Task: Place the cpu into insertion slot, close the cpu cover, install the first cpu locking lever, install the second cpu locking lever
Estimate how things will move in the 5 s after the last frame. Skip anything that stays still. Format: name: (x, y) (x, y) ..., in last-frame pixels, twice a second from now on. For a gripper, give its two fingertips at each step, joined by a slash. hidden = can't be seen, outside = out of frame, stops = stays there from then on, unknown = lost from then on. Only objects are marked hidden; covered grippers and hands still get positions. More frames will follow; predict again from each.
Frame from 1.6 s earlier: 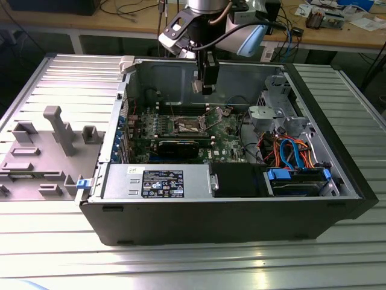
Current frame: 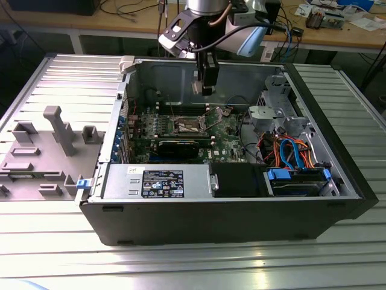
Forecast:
square silver CPU: (200, 87) (200, 88) (200, 89) (200, 89) (199, 91) (198, 94) stops
gripper: (206, 94)/(202, 83) (206, 95)/(202, 84) (206, 96)/(202, 84) (205, 96)/(202, 85) (205, 100)/(201, 88) (203, 102)/(201, 91) stops

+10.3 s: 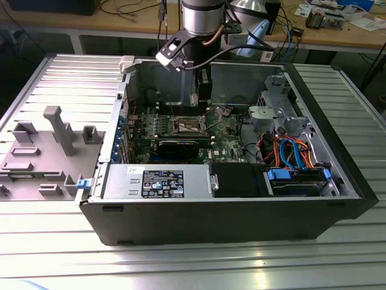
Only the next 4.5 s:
square silver CPU: (197, 99) (194, 107) (191, 112) (191, 112) (191, 112) (191, 112) (190, 113) (188, 116) (186, 119) (186, 121)
gripper: (202, 107)/(200, 95) (199, 112)/(197, 100) (196, 119)/(194, 108) (196, 119)/(194, 108) (196, 119)/(194, 108) (196, 119)/(194, 108) (194, 121)/(193, 109) (193, 123)/(192, 112) (190, 127)/(189, 115) (190, 129)/(189, 118)

